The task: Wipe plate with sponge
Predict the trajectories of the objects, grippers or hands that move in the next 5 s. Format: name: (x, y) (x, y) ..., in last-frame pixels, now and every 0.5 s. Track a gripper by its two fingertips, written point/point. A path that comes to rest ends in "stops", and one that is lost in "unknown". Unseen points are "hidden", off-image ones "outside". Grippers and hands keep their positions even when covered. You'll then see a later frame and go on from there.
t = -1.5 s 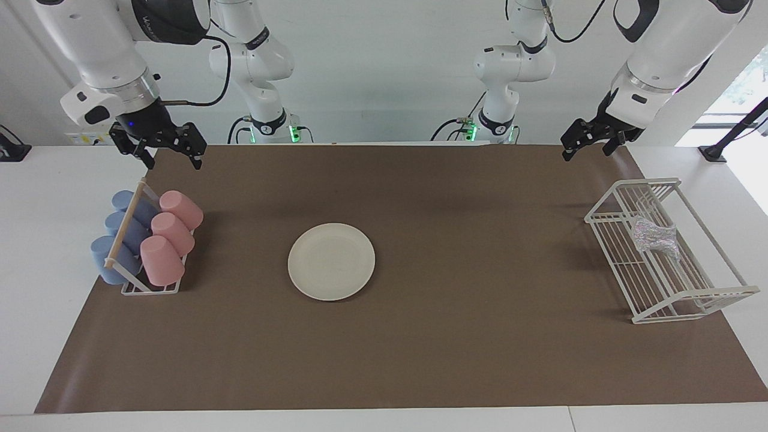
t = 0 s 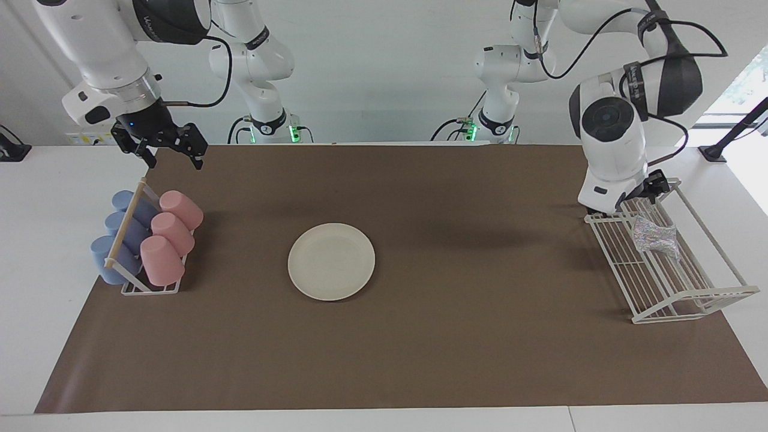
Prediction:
silver mesh sponge: (654, 236) (654, 238) (655, 239) (651, 234) (643, 223) (635, 212) (583, 196) (528, 179) (473, 163) (453, 150) (450, 148)
robot's left gripper: (608, 212)/(652, 199) (622, 237)/(664, 228) (623, 238)/(664, 229) (637, 234)/(656, 230) (648, 232)/(650, 231) (623, 200)/(625, 200) (571, 168)/(572, 168) (517, 169)/(518, 169) (486, 151)/(486, 151) (470, 142)/(470, 143) (467, 140)/(468, 141)
robot's right gripper: (155, 165)/(199, 167) (185, 155)/(224, 164) (232, 139)/(264, 158) (261, 130)/(284, 154) (297, 118)/(310, 146) (354, 117)/(357, 144) (393, 120)/(390, 145) (419, 122)/(417, 146) (424, 119)/(423, 143) (431, 123)/(433, 146) (436, 125)/(441, 146)

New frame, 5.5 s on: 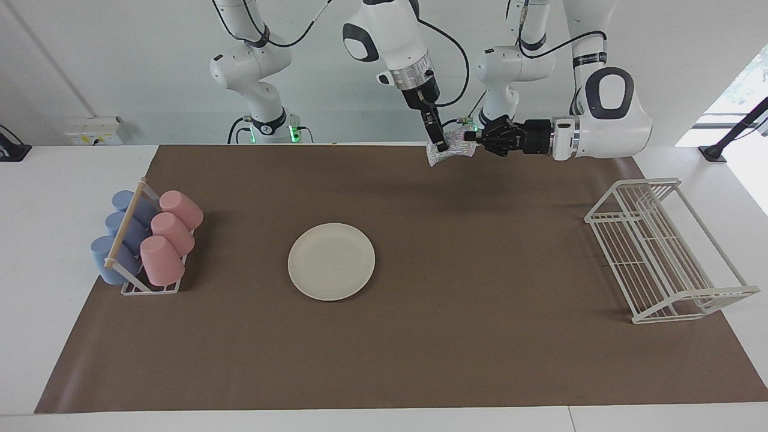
silver mesh sponge: (451, 145) (450, 144) (443, 148) (416, 168) (363, 217) (336, 243) (338, 245) (341, 248) (332, 253) (312, 259) (353, 246)
robot's left gripper: (467, 137)/(467, 138) (466, 136)/(466, 136) (469, 127)/(471, 140) (482, 130)/(494, 149) (514, 145)/(535, 159) (544, 157)/(573, 166) (547, 159)/(576, 167) stops
robot's right gripper: (441, 136)/(444, 150) (444, 144)/(444, 146) (441, 145)/(442, 147) (405, 172)/(406, 174) (351, 223)/(353, 225) (328, 247)/(330, 249) (331, 254)/(333, 256) (308, 261)/(310, 263) (342, 251)/(344, 253) (304, 265)/(306, 267) (346, 251)/(347, 252)

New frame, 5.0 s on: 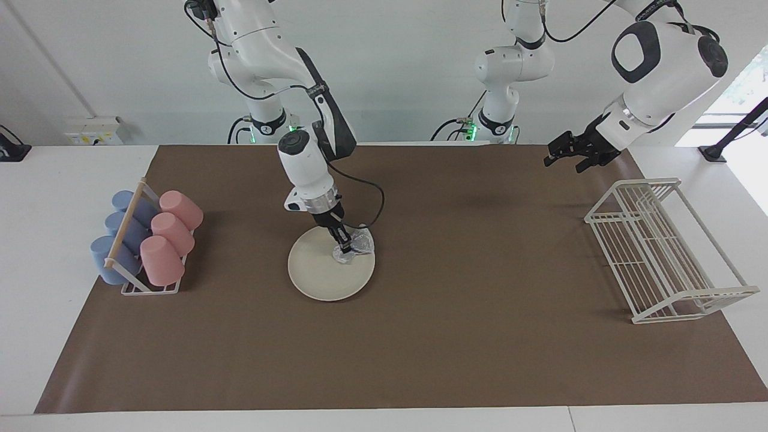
silver mesh sponge: (353, 246) (358, 236) (371, 186) (401, 149) (410, 145) (410, 145) (410, 145) (411, 145) (411, 144) (417, 146) (447, 159)
robot's left gripper: (549, 163)/(578, 169) (548, 164)/(577, 168) (512, 154)/(528, 162) (474, 146)/(477, 157) (453, 147)/(453, 157) (429, 147)/(435, 158) (428, 150)/(435, 159) (430, 148)/(432, 150) (431, 148)/(432, 149) (434, 149)/(434, 149) (461, 162)/(462, 163)
robot's right gripper: (346, 251)/(347, 252) (348, 243)/(350, 245) (356, 193)/(358, 195) (393, 146)/(394, 148) (401, 147)/(402, 149) (403, 146)/(403, 148) (403, 146)/(403, 148) (403, 146)/(403, 148) (403, 145)/(405, 150) (400, 134)/(406, 157) (385, 138)/(400, 159)

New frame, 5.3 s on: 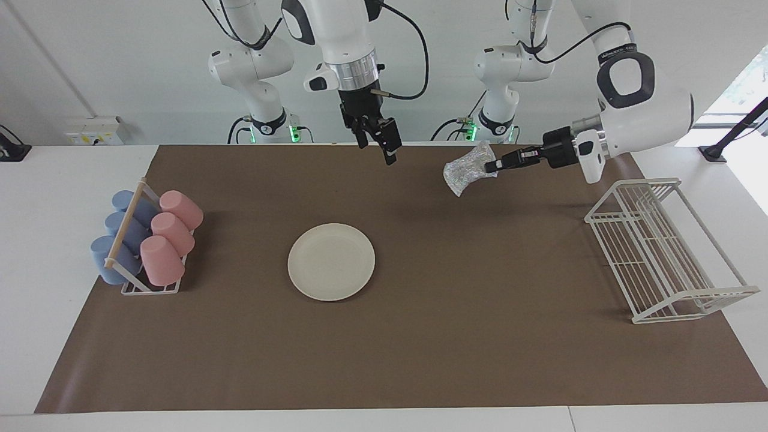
silver mesh sponge: (469, 169) (520, 176) (569, 178) (619, 179) (646, 198) (667, 220) (660, 224) (654, 228) stops
robot's left gripper: (488, 168)/(488, 168) (540, 173)/(541, 172) (583, 170)/(584, 169) (624, 166)/(626, 165) (676, 165)/(678, 164) (667, 212)/(670, 211) (644, 226)/(646, 225) (644, 225)/(646, 224) (631, 235)/(655, 217) (623, 238)/(656, 212) (619, 228)/(650, 202)
robot's right gripper: (367, 147)/(392, 163) (312, 158)/(351, 162) (282, 157)/(323, 156) (236, 166)/(278, 165) (177, 160)/(220, 161) (146, 156)/(189, 157) stops

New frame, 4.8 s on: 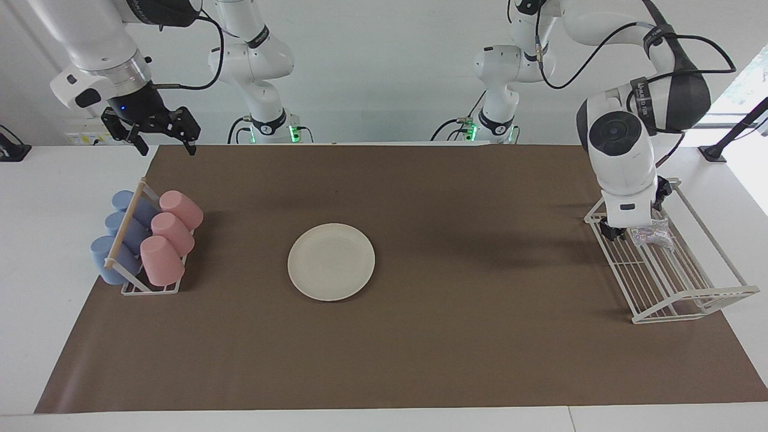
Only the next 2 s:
robot's left gripper: (624, 234)/(656, 207) (607, 206)/(638, 183) (574, 155)/(607, 144) stops

